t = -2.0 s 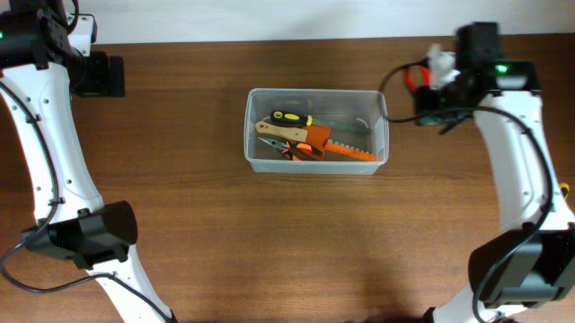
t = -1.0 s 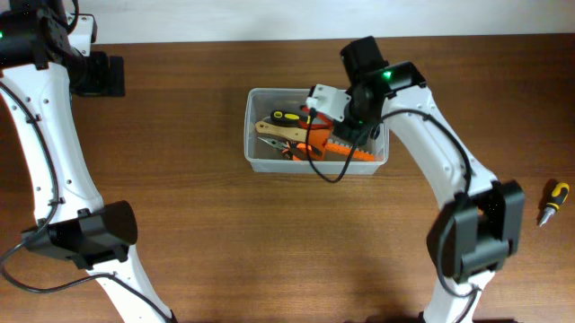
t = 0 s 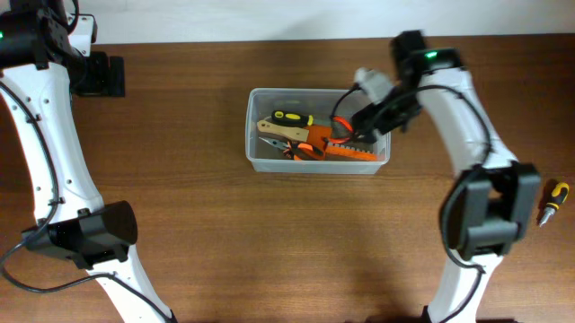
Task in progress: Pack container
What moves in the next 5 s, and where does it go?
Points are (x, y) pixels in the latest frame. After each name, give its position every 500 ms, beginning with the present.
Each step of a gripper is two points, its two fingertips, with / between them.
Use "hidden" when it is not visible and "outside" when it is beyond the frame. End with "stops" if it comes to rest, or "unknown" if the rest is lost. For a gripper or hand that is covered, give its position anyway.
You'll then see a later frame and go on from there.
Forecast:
stubby yellow and black screwdriver: (554, 203) (554, 203) (554, 203) (554, 203) (554, 203) (541, 193) (528, 178) (474, 138) (360, 107) hidden (295, 154)
robot's right gripper: (361, 135)/(391, 118) (506, 132)/(540, 157) (525, 187)/(560, 218) (539, 189)/(569, 220) (537, 189)/(564, 214) (540, 197)/(553, 210) (522, 175)/(527, 181) (473, 129)/(479, 132) (343, 120)/(347, 116) (307, 135)/(308, 129) (315, 122)/(324, 104)

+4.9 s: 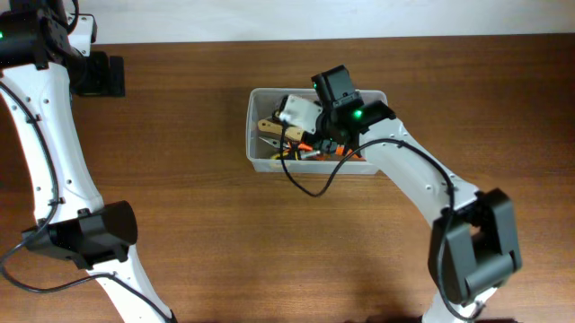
robot's left gripper: (67, 86)/(122, 86) (67, 85)/(122, 85) (96, 70)/(145, 69) (105, 68)/(153, 66) (106, 68)/(153, 66) (106, 68)/(154, 66) (106, 68)/(154, 66) (106, 68)/(154, 66) (106, 68)/(154, 66) (106, 68)/(154, 66) (106, 32)/(165, 40)
robot's right gripper: (308, 133)/(314, 116) (439, 58)/(476, 48) (458, 96)/(515, 98) (454, 98)/(511, 100) (455, 99)/(512, 100) (457, 167)/(524, 165) (412, 210)/(461, 207) (404, 219)/(451, 216) stops

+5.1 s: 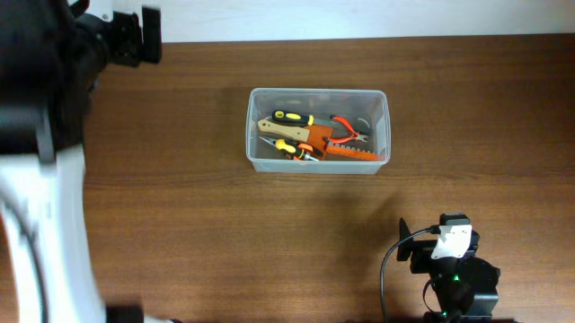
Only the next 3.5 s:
robot's left gripper: outside/(161, 11) (111, 106)/(175, 112) (138, 189)/(192, 192) (145, 199)/(197, 203) (151, 203)/(201, 207) stops

